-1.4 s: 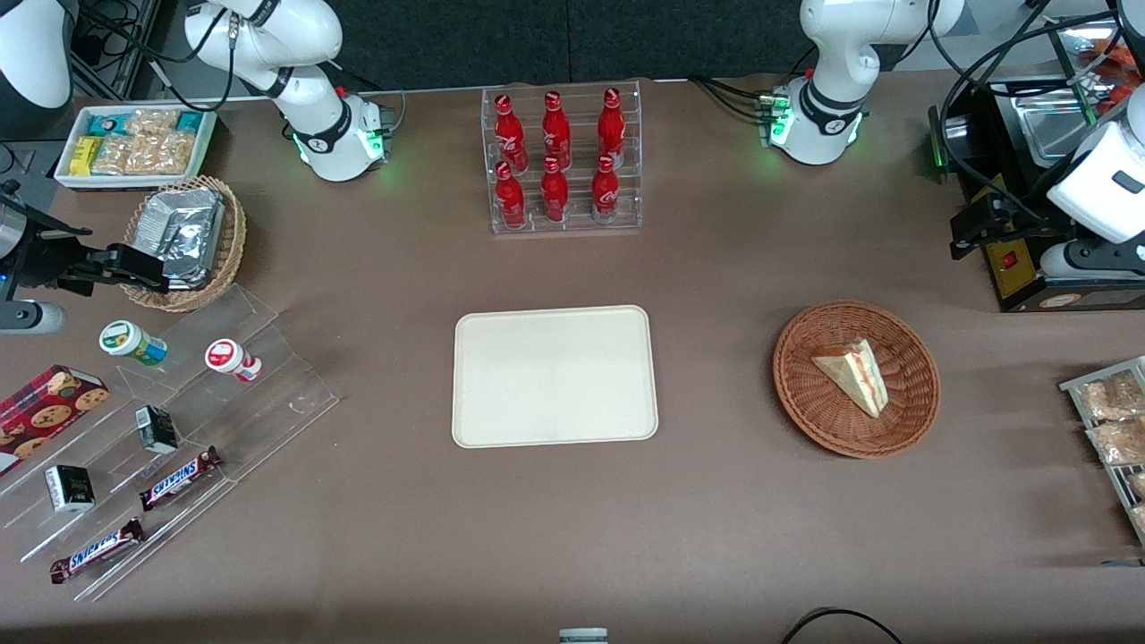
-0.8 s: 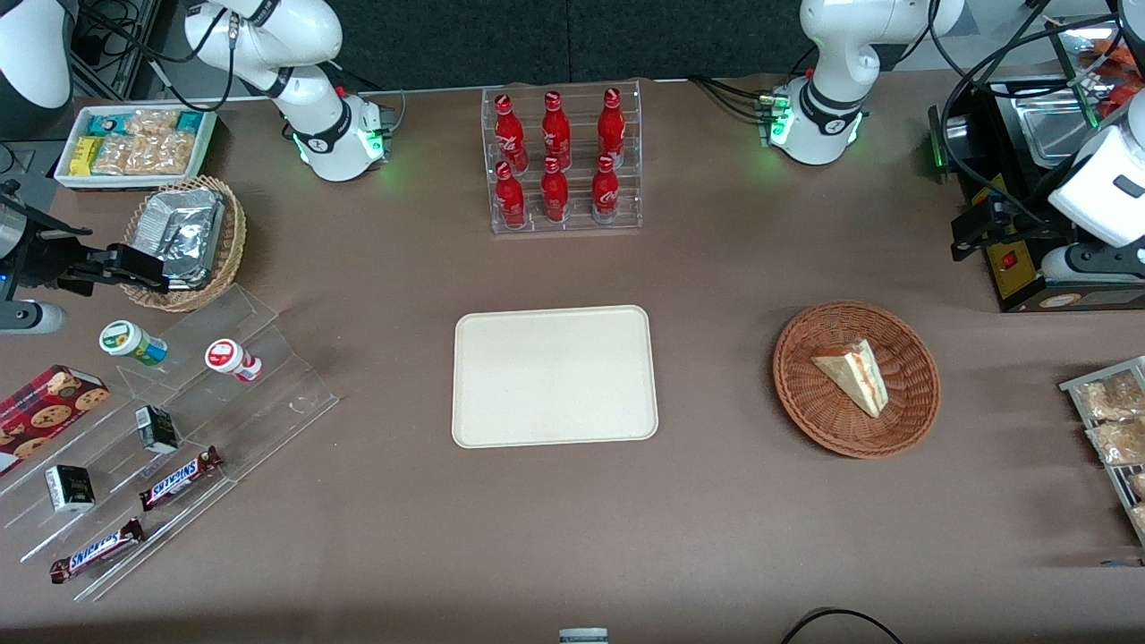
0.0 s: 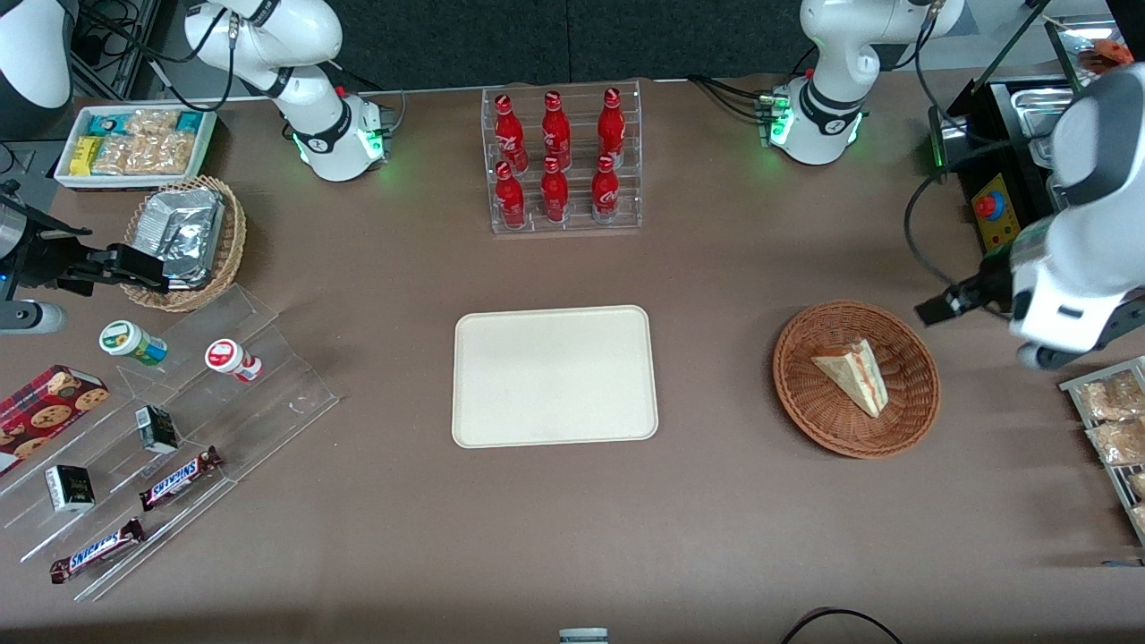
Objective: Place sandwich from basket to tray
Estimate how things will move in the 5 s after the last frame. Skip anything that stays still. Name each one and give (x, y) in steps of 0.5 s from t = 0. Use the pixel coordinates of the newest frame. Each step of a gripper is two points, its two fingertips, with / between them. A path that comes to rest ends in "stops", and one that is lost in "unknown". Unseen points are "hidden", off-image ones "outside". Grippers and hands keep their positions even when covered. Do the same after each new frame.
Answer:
triangular sandwich: (855, 376) (855, 376) (855, 376) (855, 377) (859, 384) (818, 382) (720, 371) (613, 366) (570, 376) stops
gripper: (922, 312)/(978, 282) (876, 354)/(917, 320) (851, 364)/(884, 331) (836, 372)/(867, 340) (840, 374)/(856, 357) (832, 368)/(841, 360) (686, 335)/(697, 329) (593, 334)/(605, 332) (560, 357)/(572, 356) (550, 367)/(580, 362) (592, 363)/(644, 352)

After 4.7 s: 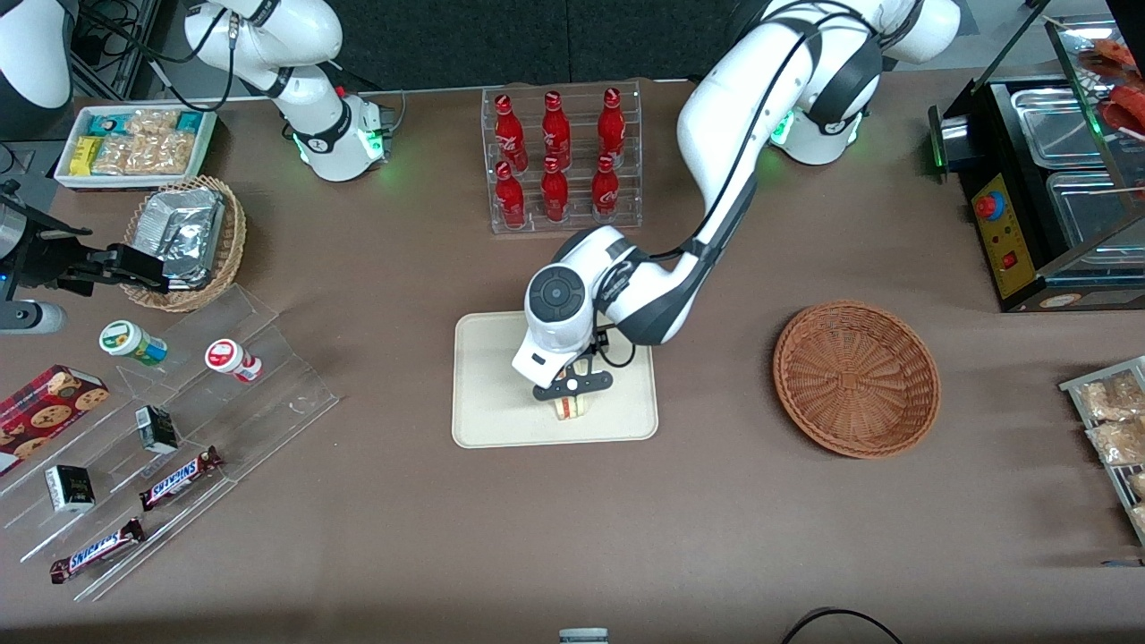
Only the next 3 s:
gripper: (547, 365)/(587, 357) (638, 359)/(692, 352) (748, 341)/(799, 342) (863, 319)/(917, 322) (927, 266)/(994, 269) (950, 244)/(1024, 246) (946, 239)/(1021, 241)

